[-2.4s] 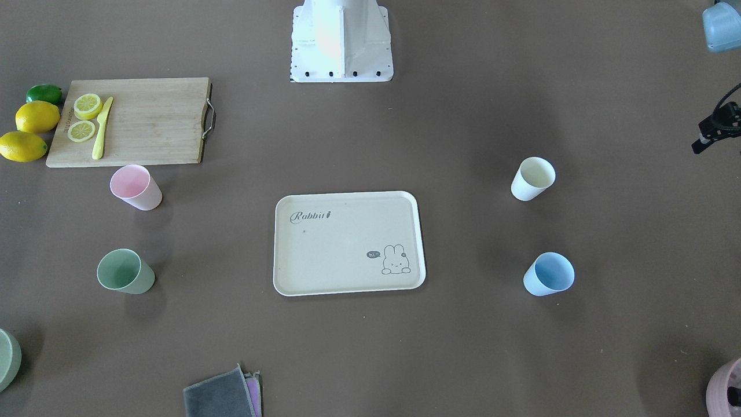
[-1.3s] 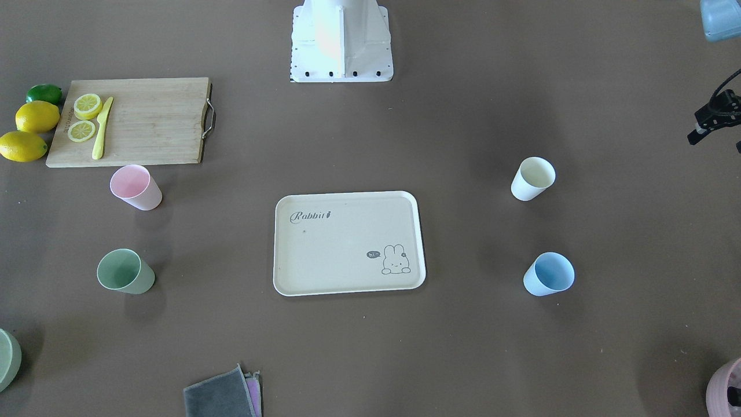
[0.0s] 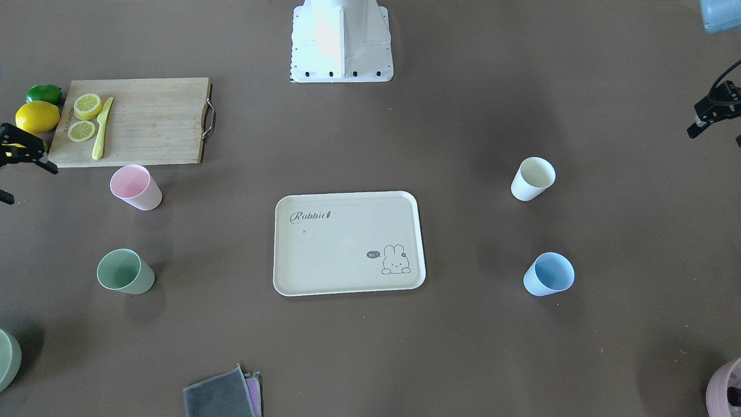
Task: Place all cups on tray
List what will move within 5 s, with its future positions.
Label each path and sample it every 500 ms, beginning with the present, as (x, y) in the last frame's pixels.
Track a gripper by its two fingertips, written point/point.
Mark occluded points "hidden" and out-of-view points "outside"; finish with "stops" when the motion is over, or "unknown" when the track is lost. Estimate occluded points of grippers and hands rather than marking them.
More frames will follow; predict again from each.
pink cup: (137, 188) (137, 188) (137, 188) (143, 187) (170, 191) (236, 203) (295, 213) (301, 215) stops
cream cup: (533, 178) (533, 178) (533, 178) (533, 178) (533, 178) (533, 178) (533, 178) (533, 178) (526, 179) (520, 179) (477, 192)
robot's left gripper: (737, 144)/(692, 135) (736, 146)/(690, 137) (737, 146)/(691, 137) (737, 148)/(692, 140) (735, 164)/(688, 156) (669, 172)/(627, 172) (621, 170)/(582, 170) (583, 171)/(545, 171) (568, 175)/(537, 175) (544, 177)/(541, 177) (497, 186)/(496, 186)
robot's right gripper: (55, 172)/(14, 200) (107, 179)/(68, 202) (130, 181)/(92, 202) (126, 191)/(113, 198) (145, 200)/(143, 201) (226, 214)/(225, 215) (279, 219)/(278, 220) (291, 217)/(278, 221) (297, 211)/(255, 225) (270, 219)/(226, 233) (182, 249)/(135, 261)

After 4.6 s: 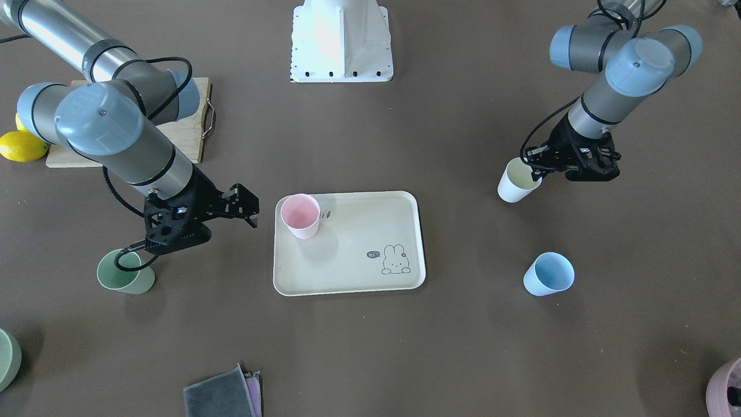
cream cup: (519, 180) (463, 196) (422, 208) (412, 211) (402, 214) stops
green cup: (125, 271) (125, 271) (126, 271) (127, 271) (128, 271) (153, 270) (207, 262) (262, 250) (293, 243) stops
blue cup: (549, 275) (549, 275) (549, 275) (549, 275) (549, 275) (549, 275) (549, 275) (549, 275) (529, 273) (483, 269) (437, 264)
robot's left gripper: (535, 178)/(534, 178) (482, 191)/(481, 191) (431, 207)/(430, 207) (415, 212)/(413, 212) (475, 211)/(436, 214) (604, 239)/(557, 237) (626, 255)/(579, 254) (607, 266)/(564, 266) (574, 265)/(553, 265) (550, 273)/(549, 273) (461, 263)/(460, 263)
robot's right gripper: (253, 226)/(209, 238) (160, 254)/(112, 267) (108, 265)/(60, 277) (111, 269)/(68, 279) (112, 274)/(101, 277) (127, 274)/(125, 274) (203, 265)/(202, 266) (263, 249)/(262, 250) (282, 245)/(276, 247) (268, 247)/(232, 257) (214, 245)/(168, 258)

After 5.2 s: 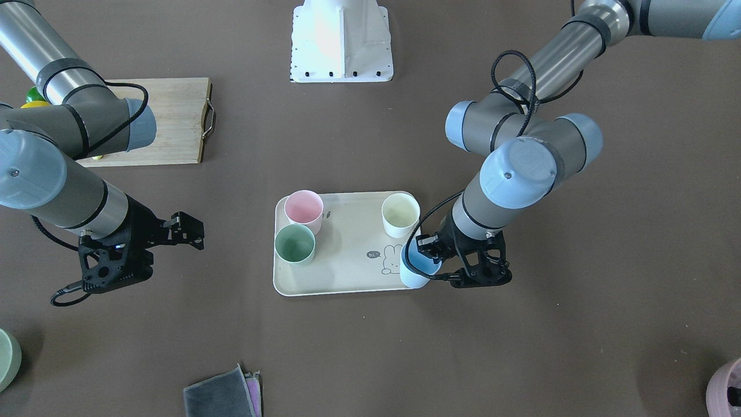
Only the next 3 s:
robot's left gripper: (438, 260)/(437, 260) (444, 260)/(420, 261) (546, 262)/(503, 260) (679, 252)/(632, 241) (729, 231)/(682, 222) outside/(697, 208) outside/(699, 197)
robot's right gripper: (201, 246)/(155, 260) (191, 247)/(145, 261) (146, 257)/(97, 272) (48, 266)/outside outside outside outside

